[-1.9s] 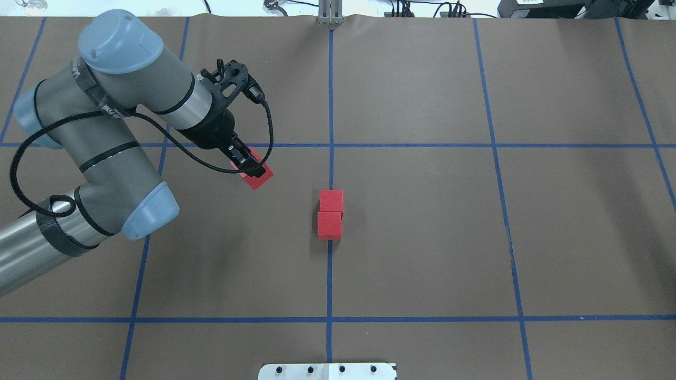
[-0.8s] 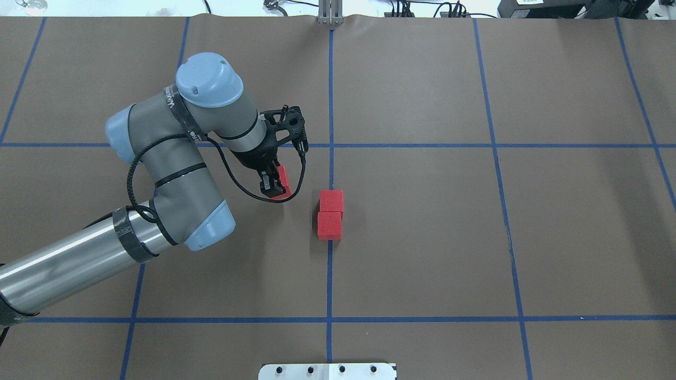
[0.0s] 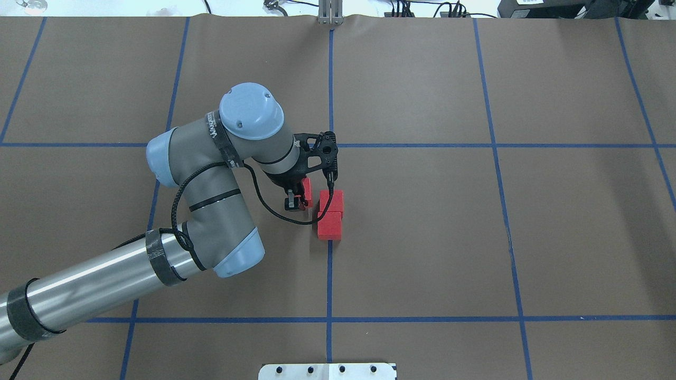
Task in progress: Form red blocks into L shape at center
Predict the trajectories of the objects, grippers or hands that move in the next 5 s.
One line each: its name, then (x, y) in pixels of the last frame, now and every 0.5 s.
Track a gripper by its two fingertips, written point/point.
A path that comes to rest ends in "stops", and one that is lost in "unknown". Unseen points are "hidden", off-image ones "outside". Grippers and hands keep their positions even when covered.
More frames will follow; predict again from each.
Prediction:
red block: (299, 195) (303, 202) (306, 204) stops
robot's left gripper: (304, 181)/(304, 203) (307, 191)/(307, 213) (311, 192)/(311, 214) (311, 192)/(312, 213) (312, 193)/(312, 215) (312, 195)/(313, 216) (312, 195)/(313, 217) (313, 194)/(313, 217) (308, 187)/(309, 224) (300, 184)/(301, 222) (197, 134)/(210, 166)

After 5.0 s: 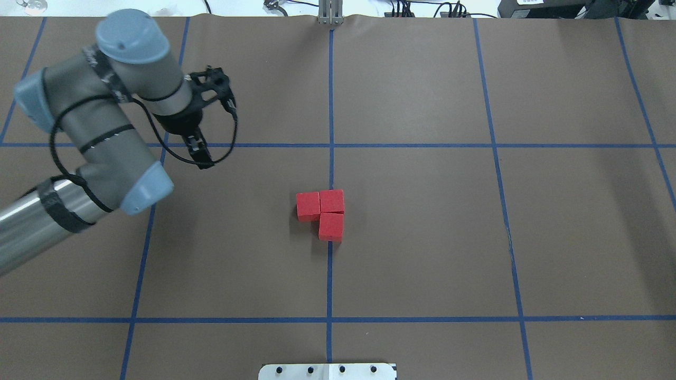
robot's left gripper: (200, 134)/(212, 167) (3, 113)/(37, 131) outside outside outside outside outside outside outside stops

